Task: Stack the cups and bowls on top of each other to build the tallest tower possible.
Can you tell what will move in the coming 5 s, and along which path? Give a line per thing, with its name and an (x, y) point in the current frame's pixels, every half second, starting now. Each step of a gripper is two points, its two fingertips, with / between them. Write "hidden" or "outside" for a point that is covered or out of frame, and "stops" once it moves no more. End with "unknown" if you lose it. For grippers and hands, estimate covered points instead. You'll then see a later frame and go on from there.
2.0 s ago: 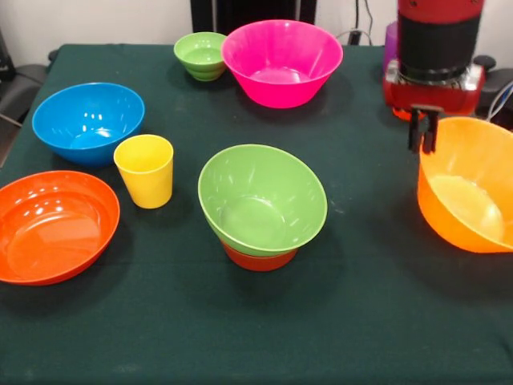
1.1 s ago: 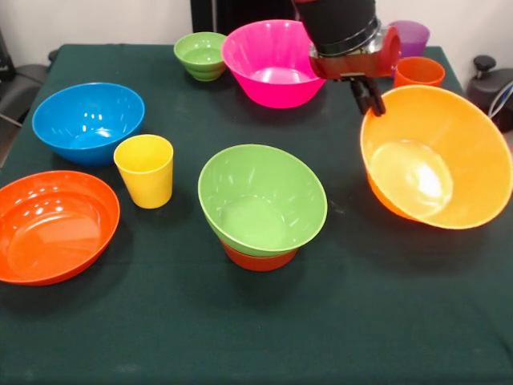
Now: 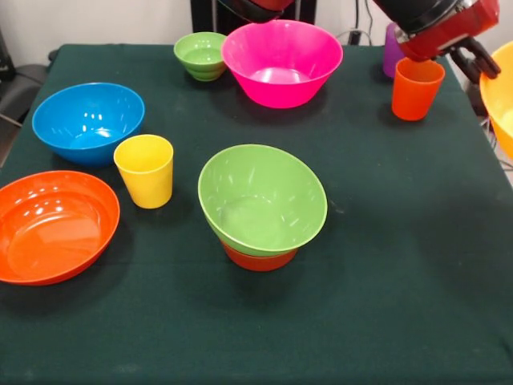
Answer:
large orange bowl: (511, 108) (511, 101) (478, 92) (443, 82) (426, 83) (393, 101) (357, 114) (312, 106) (280, 119) (275, 133) (277, 145)
robot gripper: (480, 83)/(495, 76) (449, 76)/(463, 69) (399, 68)/(413, 60) (359, 58)/(373, 51) (334, 58)/(349, 51) (294, 69)/(309, 63) (255, 76)/(271, 70) (211, 67)/(227, 61) (181, 77)/(198, 71) (179, 92)/(196, 88) (185, 108)/(201, 104)

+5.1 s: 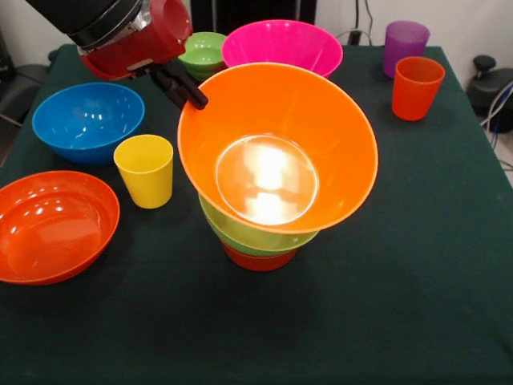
large orange bowl: (277, 148) (263, 156) (257, 157) (262, 162) (269, 167) (277, 163) (280, 160) (282, 163) (275, 167) (253, 165) (239, 160)
large green bowl: (262, 201) (262, 201) (262, 201) (261, 201) (260, 201) (260, 201) (260, 201) (260, 202) (260, 202) (253, 199) (243, 193)
robot gripper: (186, 111)/(202, 107) (176, 119)/(192, 115) (172, 124)/(186, 120) (178, 127)/(193, 124) (185, 132)/(199, 128) (192, 127)/(207, 124) (192, 123)/(207, 119) (195, 127)/(210, 123) (188, 130)/(203, 126) (169, 129)/(184, 126) (159, 127)/(174, 124)

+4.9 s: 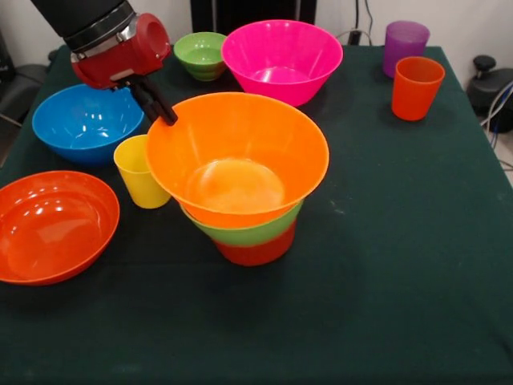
large orange bowl: (237, 159) (244, 165) (251, 174) (263, 175) (266, 175) (254, 179) stops
large green bowl: (241, 192) (248, 196) (250, 204) (258, 205) (260, 205) (253, 208) stops
small red bowl: (253, 230) (253, 233) (249, 238) stops
robot gripper: (157, 126)/(172, 123) (168, 133)/(183, 130) (190, 129)/(205, 127) (202, 128)/(217, 125) (205, 128)/(225, 124) (202, 128)/(237, 120) (202, 127)/(240, 117) (207, 122)/(244, 109) (216, 111)/(253, 95) (238, 94)/(278, 77) (256, 75)/(297, 58)

